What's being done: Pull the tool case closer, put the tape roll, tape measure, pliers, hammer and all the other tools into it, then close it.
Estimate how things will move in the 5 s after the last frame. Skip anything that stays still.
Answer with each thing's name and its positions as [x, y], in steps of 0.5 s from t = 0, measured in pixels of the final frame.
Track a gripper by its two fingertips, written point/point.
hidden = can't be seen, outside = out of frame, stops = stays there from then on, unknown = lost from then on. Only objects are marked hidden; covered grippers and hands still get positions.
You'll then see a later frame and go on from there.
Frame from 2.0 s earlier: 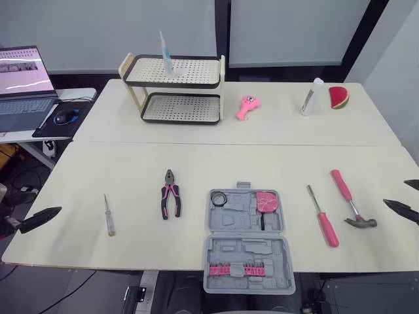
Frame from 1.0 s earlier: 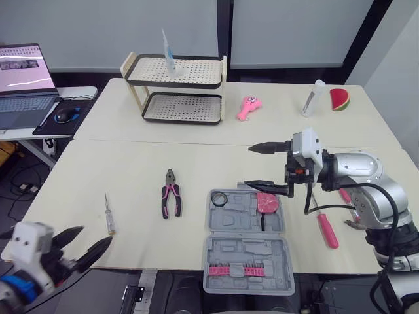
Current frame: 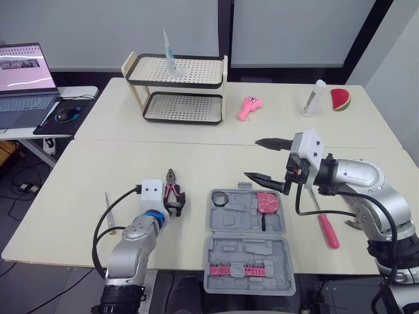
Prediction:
pink and black pliers: [171, 194] [171, 194] [169, 190] [171, 180] [213, 196] [217, 197] [218, 198] [219, 198] [238, 211] [244, 215] [241, 216]
left gripper: [157, 197]/[183, 194] [161, 195]/[184, 193] [166, 189]/[179, 191] [175, 172]/[181, 190] [218, 187]/[213, 207] [223, 188]/[219, 209] [223, 190]/[220, 211] [221, 184]/[219, 214] [196, 195]/[192, 231] [193, 200]/[189, 235] [193, 199]/[189, 235]
right gripper: [255, 142]/[244, 173] [256, 143]/[244, 173] [256, 145]/[244, 175] [251, 155]/[243, 186] [237, 175]/[236, 209] [231, 181]/[230, 213] [227, 192]/[228, 203] [230, 194]/[230, 203] [251, 207]/[251, 216] [255, 211]/[255, 219] [252, 213]/[252, 220]

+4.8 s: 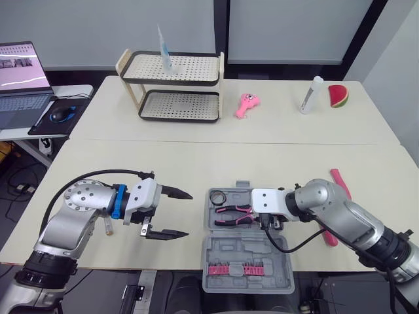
left gripper: [193, 198]/[189, 234] [192, 201]/[188, 237] [191, 201]/[187, 237] [194, 198]/[190, 234] [196, 196]/[193, 232] [196, 196]/[192, 232] [174, 199]/[174, 232] [119, 197]/[129, 224] [64, 195]/[84, 215] [115, 205]/[124, 217] [161, 214]/[162, 219]
right gripper: [254, 211]/[254, 219] [249, 215]/[249, 222] [249, 215]/[249, 224] [243, 209]/[243, 216] [236, 203]/[236, 207] [238, 207]/[238, 211] [259, 203]/[257, 210] [313, 192]/[306, 208] [367, 180]/[355, 206] [333, 195]/[328, 214] [304, 210]/[305, 222]

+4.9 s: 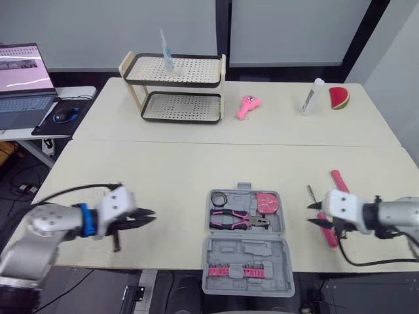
pink and black pliers: [238, 220] [239, 219] [241, 219] [238, 207] [238, 198] [239, 194] [239, 191] stops
grey plastic tool case: [247, 241] [248, 242] [249, 242] [245, 227] [244, 217] [245, 212] [246, 209] stops
left gripper: [155, 213]/[156, 218] [184, 220]/[185, 224] [213, 228]/[213, 231] [212, 216]/[213, 219] [213, 206]/[214, 209] [214, 202]/[215, 204] [215, 199]/[216, 201] [210, 195]/[211, 198] [195, 191]/[196, 197] [179, 187]/[181, 196] [120, 192]/[131, 202]
right gripper: [306, 207]/[307, 220] [295, 221]/[296, 229] [284, 235]/[284, 238] [278, 220]/[278, 222] [275, 211]/[275, 213] [275, 206]/[275, 208] [275, 203]/[275, 205] [280, 199]/[279, 201] [292, 192]/[291, 196] [303, 185]/[302, 191] [345, 181]/[335, 191]

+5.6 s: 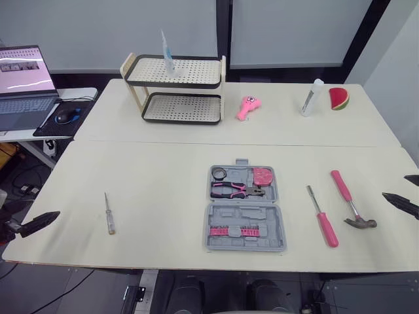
pink and black pliers: [238, 190] [229, 191] [238, 190] stops
clear tester screwdriver: [109, 216] [100, 222] [109, 216] [109, 216] [109, 216] [111, 213] [151, 182] [241, 205] [244, 207] stops
pink-handled hammer: [351, 201] [342, 197] [351, 201] stops
left gripper: [35, 200]/[60, 213] [31, 237]/[60, 247] [48, 251]/[80, 254] [88, 219]/[120, 215] [96, 213]/[121, 209] [109, 212]/[113, 211] [154, 179]/[157, 184] [230, 202]/[231, 207] [239, 206]/[240, 209] stops
right gripper: [403, 177]/[382, 194] [285, 146]/[277, 174] [225, 154]/[228, 194] [231, 147]/[228, 183] [235, 145]/[231, 181] [236, 145]/[232, 181] [255, 152]/[251, 187] [278, 169]/[271, 201] [283, 182]/[274, 215] [284, 179]/[276, 211] [285, 178]/[276, 209]

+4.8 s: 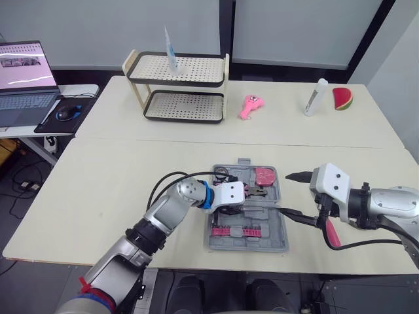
left gripper: [240, 207]/[242, 211] [239, 207]/[240, 211] [238, 207]/[239, 211] [223, 193]/[225, 201] [134, 184]/[148, 202] [109, 186]/[127, 204] [195, 136]/[201, 167] [249, 140]/[245, 178] [259, 151]/[254, 190] [258, 156]/[253, 195] [255, 157]/[251, 197]
right gripper: [285, 177]/[276, 209] [284, 179]/[276, 210] [284, 181]/[275, 212] [301, 176]/[290, 205] [382, 181]/[363, 203] [413, 190]/[390, 207] [409, 202]/[384, 216] [381, 198]/[357, 208] [363, 207]/[349, 213] [357, 210]/[349, 214] [357, 208]/[351, 212]

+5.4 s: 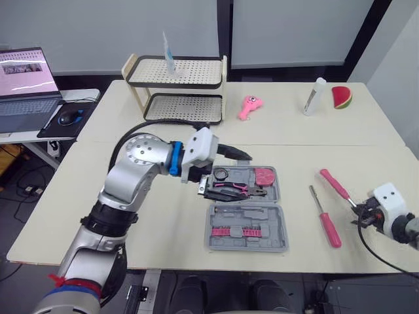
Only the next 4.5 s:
pink-handled hammer: [348, 198] [290, 204] [258, 216] [250, 219] [245, 220] stops
left gripper: [252, 159]/[249, 198] [212, 178]/[210, 215] [192, 197]/[188, 233] [191, 193]/[188, 229] [192, 195]/[190, 231] [193, 196]/[191, 232] [195, 197]/[192, 233] [196, 200]/[193, 235] [196, 198]/[194, 234] [145, 171]/[154, 199]
right gripper: [357, 206]/[352, 209] [301, 206]/[299, 210] [270, 214]/[270, 218] [263, 217]/[263, 222] [258, 218]/[258, 222] [258, 217]/[258, 223] [247, 204]/[247, 214] [241, 215]/[242, 217] [240, 215]/[241, 217] [321, 173]/[318, 186]

